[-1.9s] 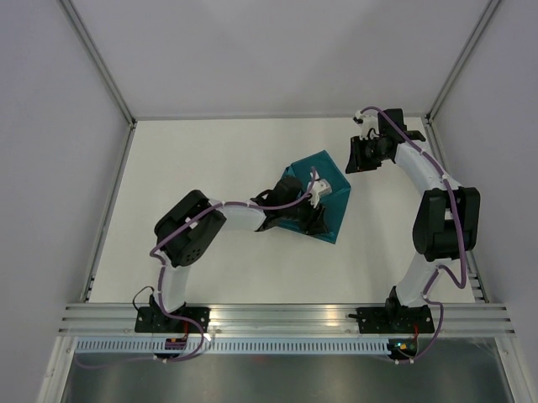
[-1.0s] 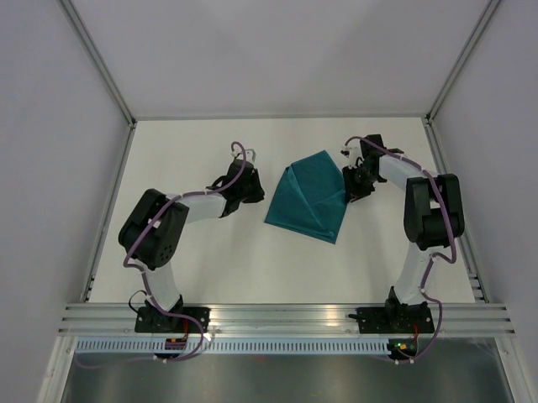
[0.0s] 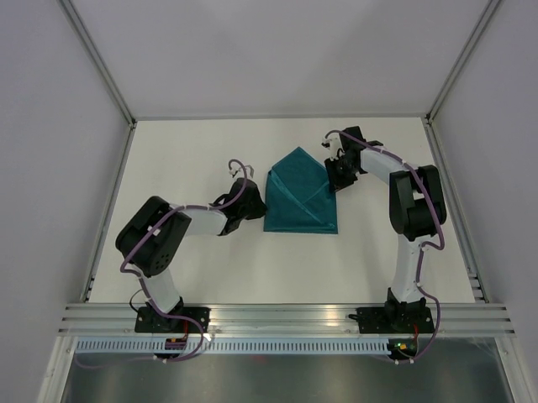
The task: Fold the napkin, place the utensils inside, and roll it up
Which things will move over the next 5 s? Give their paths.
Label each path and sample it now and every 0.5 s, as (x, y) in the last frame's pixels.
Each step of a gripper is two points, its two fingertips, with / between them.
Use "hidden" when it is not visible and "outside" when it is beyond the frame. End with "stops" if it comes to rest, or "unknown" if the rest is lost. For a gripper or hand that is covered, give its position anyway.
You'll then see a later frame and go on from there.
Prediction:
teal cloth napkin: (300, 194) (300, 194) (300, 194) (300, 194) (300, 194) (300, 194) (300, 194) (301, 195) (308, 204) (314, 209) (316, 211)
robot's left gripper: (265, 207)/(265, 207) (252, 205)/(258, 204) (232, 176)/(242, 173) (228, 162)/(238, 159) (229, 168)/(239, 166) (234, 178)/(244, 176) (236, 179)/(246, 178) (244, 180)/(253, 181) (252, 192)/(259, 197) (284, 221)/(291, 234) (308, 236)/(311, 252)
robot's right gripper: (331, 191)/(335, 190) (331, 184)/(339, 181) (320, 196)/(326, 186) (308, 234)/(309, 220) (305, 233)/(306, 219) (304, 233)/(304, 221) (302, 230)/(302, 226) (304, 227)/(304, 227) (312, 238)/(312, 238) (317, 244)/(317, 244) (318, 244)/(318, 244)

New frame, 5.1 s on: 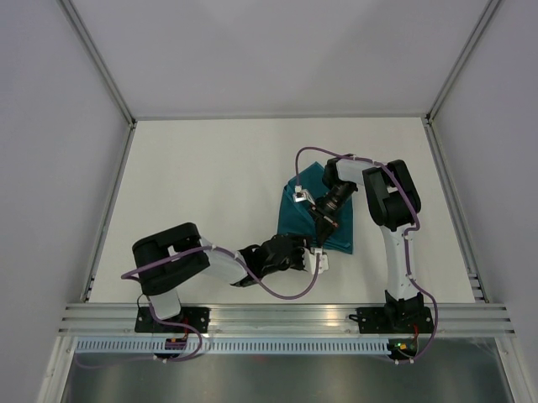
teal cloth napkin: (316, 211) (317, 211) (318, 211) (318, 210) (314, 212) (313, 215) (311, 217) (309, 219) stops
robot's left gripper: (311, 236)/(313, 252) (315, 236)/(316, 252) (316, 234)/(317, 246) (318, 245)/(318, 245) (319, 247)/(319, 247) (316, 250)/(316, 250) (312, 253)/(312, 253) (312, 253)/(312, 253) (312, 253)/(312, 253) (309, 250)/(310, 251) (298, 232)/(300, 234)
robot's right gripper: (318, 244)/(318, 244) (318, 244)/(318, 244) (319, 244)/(319, 244) (320, 244)/(320, 244) (322, 234)/(322, 230) (339, 218)/(341, 212) (330, 242)/(332, 228) (317, 254)/(316, 239) (314, 256)/(313, 244) (311, 251)/(311, 250) (311, 250)/(310, 249)

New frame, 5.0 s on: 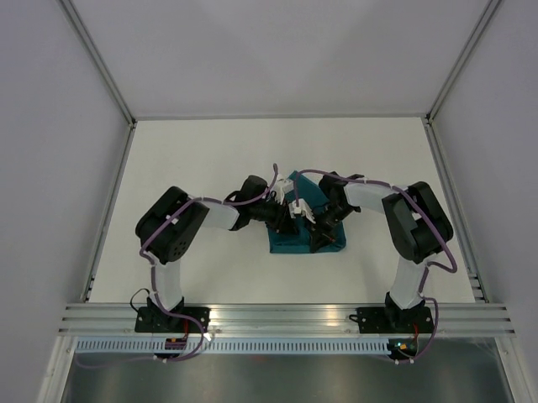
teal cloth napkin: (306, 217) (312, 224) (313, 224) (314, 224) (317, 224) (318, 224) (319, 225) (320, 229) (318, 230) stops
robot's left gripper: (297, 230)/(299, 232) (288, 219)/(293, 224) (304, 240)/(310, 255) (313, 248)/(315, 263) (318, 255)/(319, 261) (322, 258)/(322, 260) (324, 258)/(324, 259) (323, 262)/(323, 263) (319, 264)/(320, 265) stops
robot's right gripper: (311, 251)/(310, 250) (316, 258)/(316, 258) (318, 259)/(318, 259) (318, 259)/(318, 259) (319, 259)/(319, 259) (322, 259)/(322, 258) (324, 242)/(323, 236) (339, 222)/(341, 214) (333, 251)/(332, 237) (325, 264)/(324, 252) (319, 268)/(318, 261)

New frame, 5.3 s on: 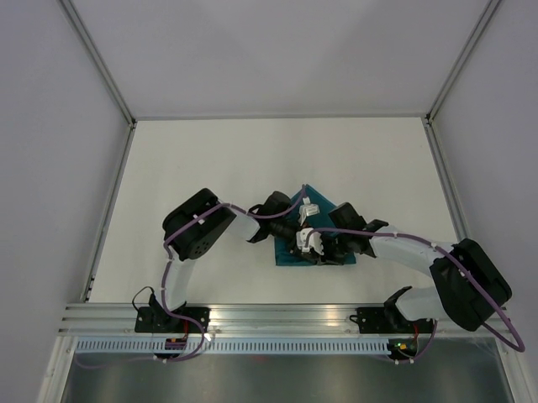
robot's left gripper: (315, 262)/(316, 262) (304, 244)/(307, 246) (294, 228)/(301, 233) (307, 251)/(312, 263) (316, 257)/(319, 272) (320, 261)/(321, 266) (324, 260)/(325, 263) (324, 259)/(324, 261) (322, 261)/(322, 262) (317, 261)/(318, 262) (317, 261)/(318, 262)
robot's right gripper: (317, 263)/(316, 261) (312, 258)/(312, 256) (314, 259)/(314, 257) (320, 265)/(320, 264) (321, 265)/(321, 264) (321, 265)/(321, 264) (326, 264)/(325, 260) (330, 234)/(332, 224) (337, 243)/(340, 229) (328, 269)/(327, 253) (321, 268)/(320, 256)

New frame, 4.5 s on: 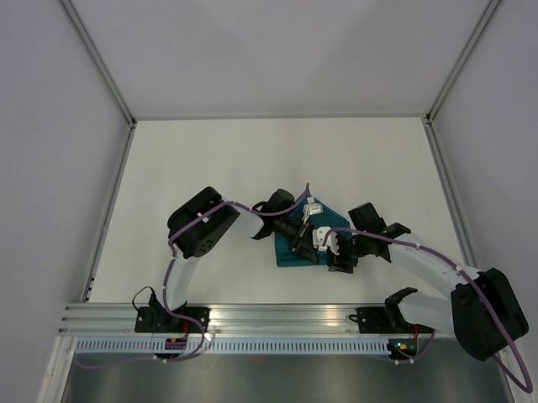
robot's left gripper: (317, 261)/(318, 262) (317, 261)/(318, 262) (315, 259)/(317, 261) (300, 244)/(303, 247) (287, 226)/(293, 233) (299, 240)/(306, 254) (310, 250)/(314, 267) (316, 259)/(317, 265) stops
robot's right gripper: (328, 269)/(326, 253) (321, 267)/(320, 257) (318, 262)/(318, 259) (315, 261)/(315, 258) (315, 260)/(315, 257) (315, 259)/(315, 256) (316, 262)/(316, 260) (317, 263)/(317, 262) (320, 264)/(320, 259) (328, 233)/(331, 222) (332, 252)/(334, 237)

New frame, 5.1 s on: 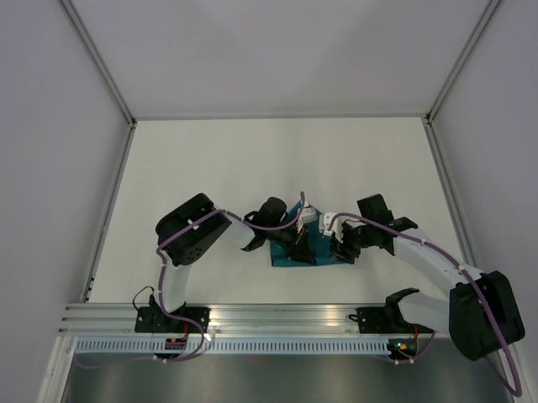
robot's left gripper: (315, 261)/(315, 263) (312, 263)/(312, 264) (310, 263)/(311, 264) (309, 260)/(310, 261) (299, 234)/(302, 236) (278, 224)/(283, 227) (297, 250)/(302, 261) (309, 253)/(312, 264) (313, 260)/(313, 260) (313, 259)/(313, 259) (315, 256)/(315, 256)
robot's right gripper: (329, 258)/(329, 242) (317, 268)/(315, 252) (311, 268)/(310, 258) (310, 265)/(310, 260) (309, 265)/(309, 260) (309, 261)/(309, 257) (311, 261)/(311, 259) (313, 262)/(313, 260) (315, 261)/(315, 258) (319, 237)/(321, 227) (329, 235)/(333, 222)

